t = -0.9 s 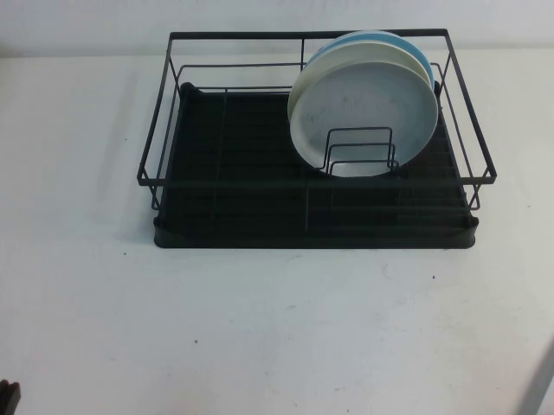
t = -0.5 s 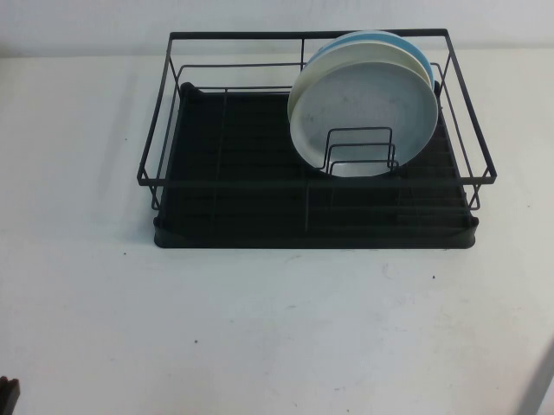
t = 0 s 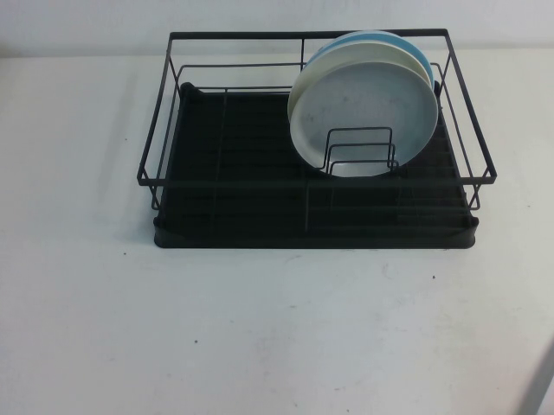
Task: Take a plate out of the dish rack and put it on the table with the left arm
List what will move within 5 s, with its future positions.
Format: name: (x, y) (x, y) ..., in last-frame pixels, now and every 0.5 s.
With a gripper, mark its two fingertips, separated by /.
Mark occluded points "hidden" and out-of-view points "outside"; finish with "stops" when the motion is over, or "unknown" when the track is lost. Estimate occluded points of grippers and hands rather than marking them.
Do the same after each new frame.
grey plate: (364, 119) (364, 119) (364, 119) (364, 119) (365, 120) (367, 120) (368, 120) (374, 113) (369, 56) (360, 218) (344, 308)
robot's left gripper: outside outside (12, 162)/(12, 162) (181, 19)/(181, 19) (306, 43)/(325, 65) (348, 55)/(368, 86) (351, 74)/(369, 98) (352, 73)/(356, 78) outside (305, 157)/(309, 158) (251, 294)/(255, 295)

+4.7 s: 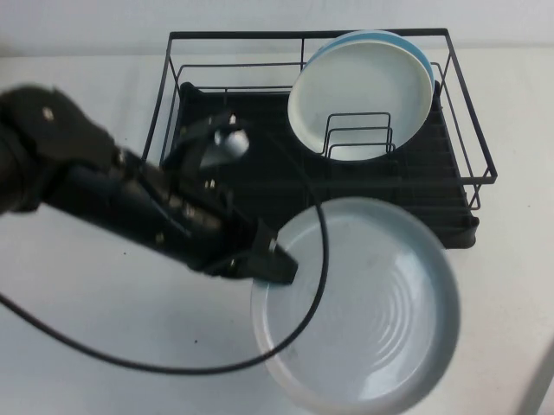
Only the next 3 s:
grey plate: (356, 307) (336, 309) (316, 312) (300, 314) stops
robot's left gripper: (292, 262)/(296, 263) (246, 289)/(252, 290) (208, 242)/(235, 251) (167, 254)/(167, 255) (62, 325)/(62, 325) (8, 377)/(8, 377) outside

